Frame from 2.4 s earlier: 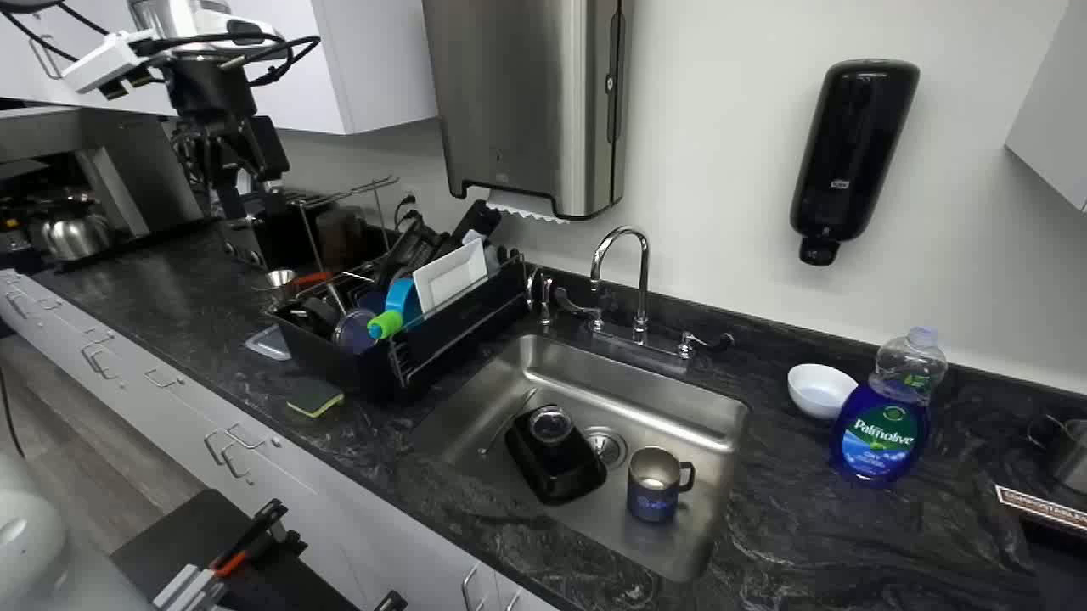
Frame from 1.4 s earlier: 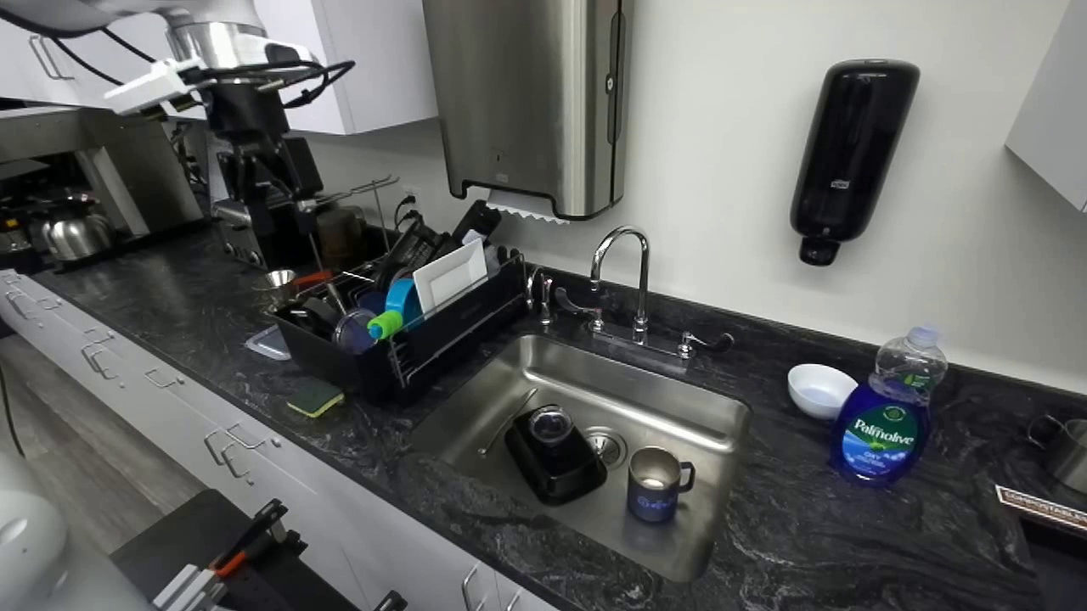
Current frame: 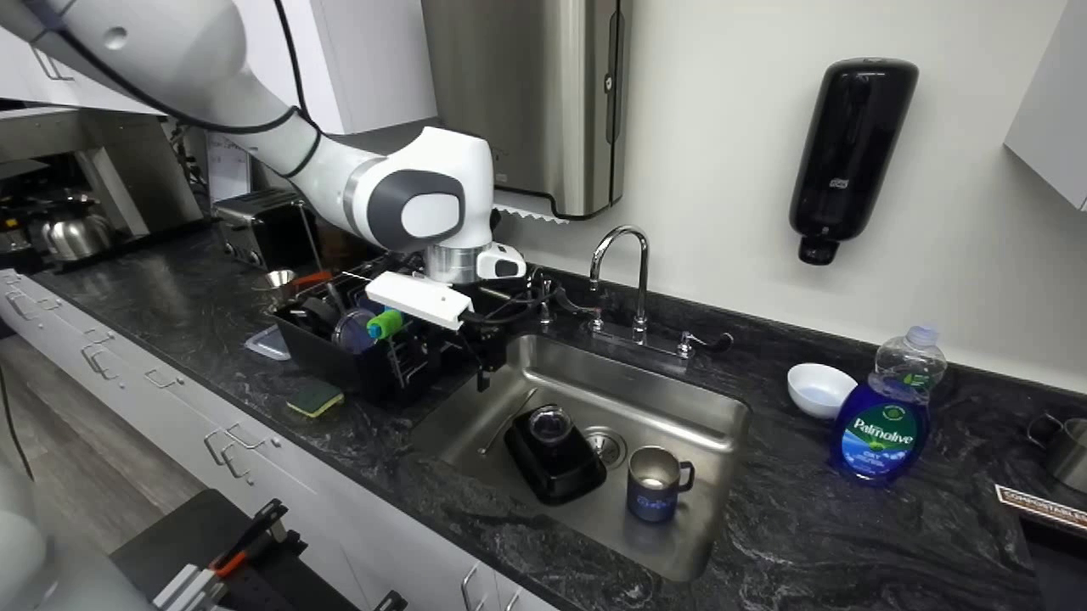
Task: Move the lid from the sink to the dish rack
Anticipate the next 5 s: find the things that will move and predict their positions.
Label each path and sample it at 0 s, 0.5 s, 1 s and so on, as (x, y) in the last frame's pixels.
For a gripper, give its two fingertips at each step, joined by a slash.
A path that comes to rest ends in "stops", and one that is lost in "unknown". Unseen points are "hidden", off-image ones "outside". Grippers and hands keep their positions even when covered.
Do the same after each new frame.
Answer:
gripper: (484, 386)/(438, 369) (503, 384)/(461, 366) (510, 396)/(467, 378) (545, 432)/(506, 412) (560, 426)/(523, 404) (561, 429)/(525, 405) (565, 434)/(529, 410) (585, 449)/(548, 427) (587, 449)/(550, 426) (587, 443)/(552, 421) (579, 438)/(544, 415)

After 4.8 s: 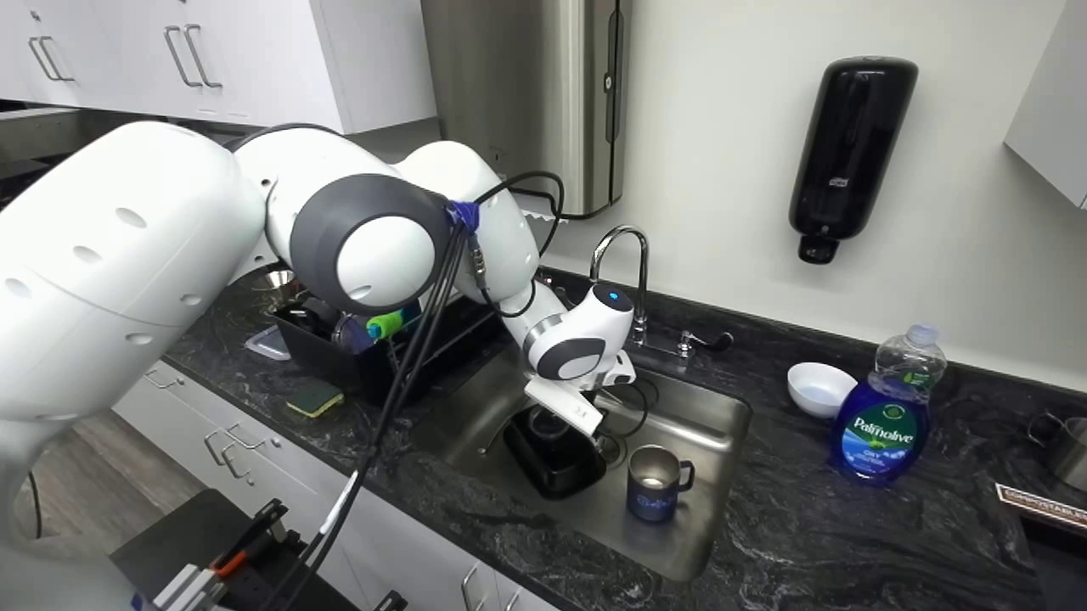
gripper: (581, 439)/(546, 416) (573, 437)/(546, 419) (563, 432)/(554, 426) (561, 431)/(553, 426) (553, 426)/(545, 421) (548, 423)/(539, 418) (553, 430)/(535, 421) (570, 434)/(533, 416) (564, 434)/(537, 421) (553, 431)/(547, 428) (554, 427)/(550, 425)

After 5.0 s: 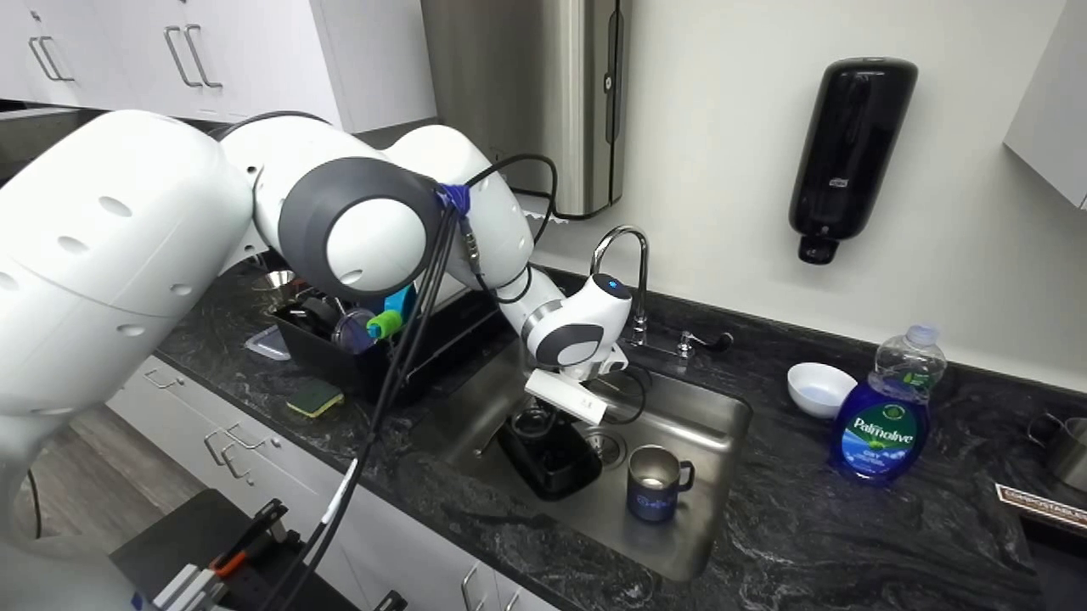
clear round plastic lid: (533, 419) (520, 407) (494, 397) (470, 387) (449, 366) (443, 355) (453, 340) (459, 333) (460, 333) (451, 313) (414, 266)
gripper: (554, 427)/(550, 425) (544, 413)/(540, 411) (520, 405)/(516, 403) (495, 401)/(491, 397) (475, 375)/(471, 372) (467, 364)/(462, 361) (482, 344)/(477, 341) (486, 340)/(482, 337) (486, 340)/(481, 337) (481, 330)/(477, 327) (440, 263)/(435, 261)

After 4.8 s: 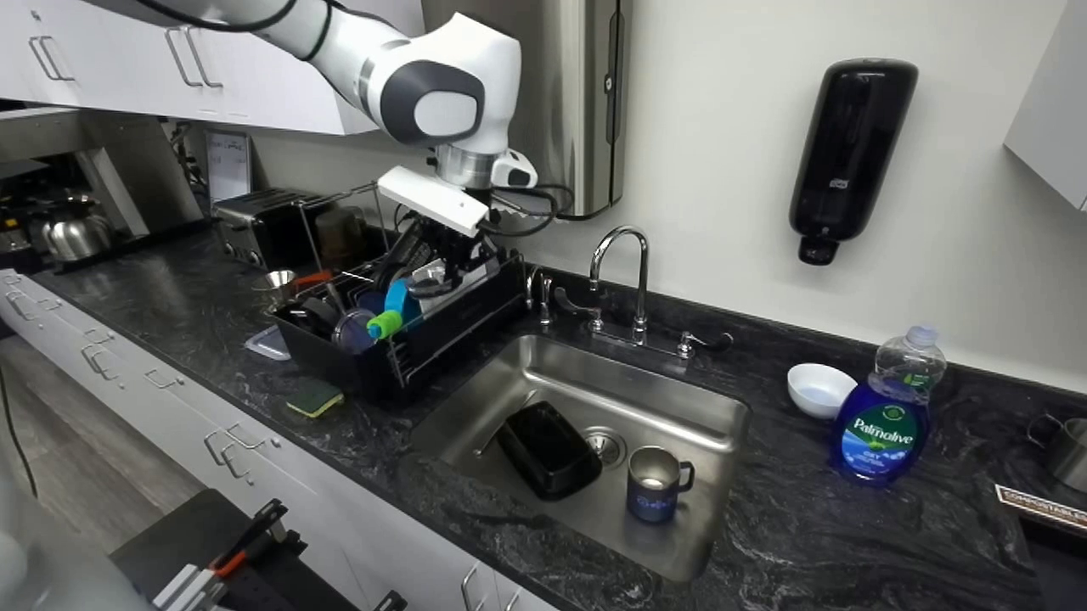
clear round plastic lid: (433, 278) (396, 267) (382, 285) (367, 279) (358, 283) (361, 295) (364, 293) (373, 286) (379, 289) stops
gripper: (458, 285)/(453, 283) (422, 263)/(417, 261) (412, 287)/(407, 285) (396, 273)/(391, 272) (391, 281)/(386, 279) (392, 291)/(387, 290) (392, 288)/(387, 287) (402, 279)/(397, 278) stops

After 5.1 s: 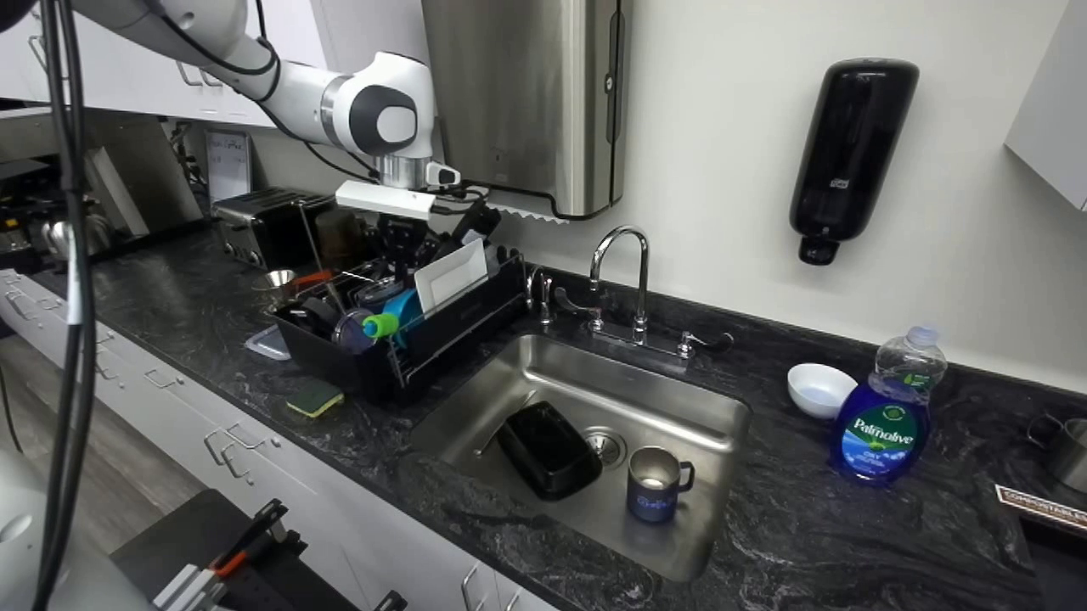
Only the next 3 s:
gripper: (408, 285)/(403, 284) (408, 285)/(403, 285) (414, 286)/(396, 283) (420, 281)/(378, 275) (424, 258)/(374, 251) (426, 230)/(375, 221) (452, 235)/(401, 219)

